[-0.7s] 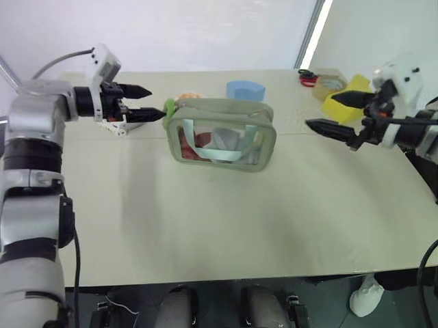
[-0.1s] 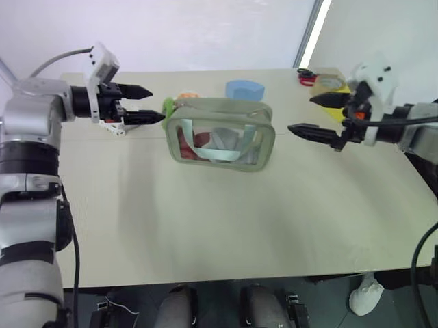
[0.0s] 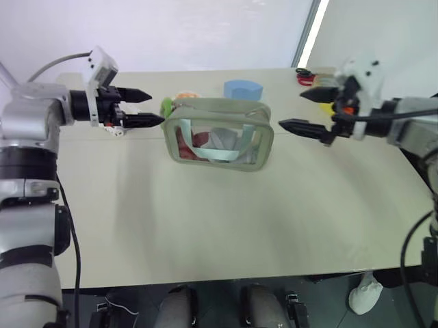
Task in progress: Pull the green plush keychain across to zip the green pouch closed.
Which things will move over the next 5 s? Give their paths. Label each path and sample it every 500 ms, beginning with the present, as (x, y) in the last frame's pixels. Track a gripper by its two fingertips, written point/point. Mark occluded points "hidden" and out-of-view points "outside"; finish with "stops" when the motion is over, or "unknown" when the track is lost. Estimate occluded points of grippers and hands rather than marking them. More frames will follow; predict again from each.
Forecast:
green pouch: (218, 134) (219, 134) (219, 134) (208, 146) (201, 155) (202, 157) (201, 158) stops
green plush keychain: (166, 111) (167, 111) (166, 112) (151, 127) (141, 138) (143, 136) (143, 137) (144, 134) (144, 129) (173, 127) (191, 126)
left gripper: (152, 97)/(165, 120) (154, 101)/(168, 123) (153, 104)/(169, 125) (144, 98)/(161, 118) (137, 94)/(154, 114) (125, 96)/(142, 114) (114, 103)/(130, 119) (132, 119)/(139, 128) (144, 127)/(144, 131) (173, 119)/(173, 126) (172, 105)/(177, 121)
right gripper: (299, 94)/(278, 122) (265, 109)/(253, 125) (237, 120)/(232, 127) (227, 133)/(223, 142) (222, 141)/(218, 156) (230, 142)/(226, 164) (239, 150)/(234, 170) (238, 152)/(233, 165) (237, 152)/(233, 159) (236, 148)/(232, 156) (235, 146)/(231, 153)

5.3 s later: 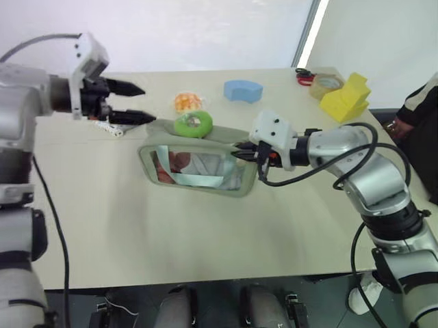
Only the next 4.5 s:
green pouch: (198, 159) (200, 159) (201, 159) (204, 161) stops
green plush keychain: (194, 124) (194, 124) (195, 124) (198, 125) (198, 126) (199, 126) (226, 107) (304, 140) (265, 191) (270, 176)
left gripper: (146, 92)/(157, 118) (150, 135)/(162, 161) (154, 141)/(159, 154) (158, 146)/(160, 151) (159, 146)/(161, 152) (159, 146)/(162, 152) (162, 146)/(164, 152) (161, 143)/(163, 148) (162, 146)/(164, 150) (157, 135)/(168, 160)
right gripper: (235, 146)/(231, 153) (234, 144)/(231, 152) (235, 110)/(226, 132) (221, 70)/(203, 87) (201, 110)/(196, 113) (209, 117)/(195, 128) (237, 97)/(232, 100) (313, 135)/(310, 138) (264, 187)/(261, 191) (309, 138)/(285, 161)

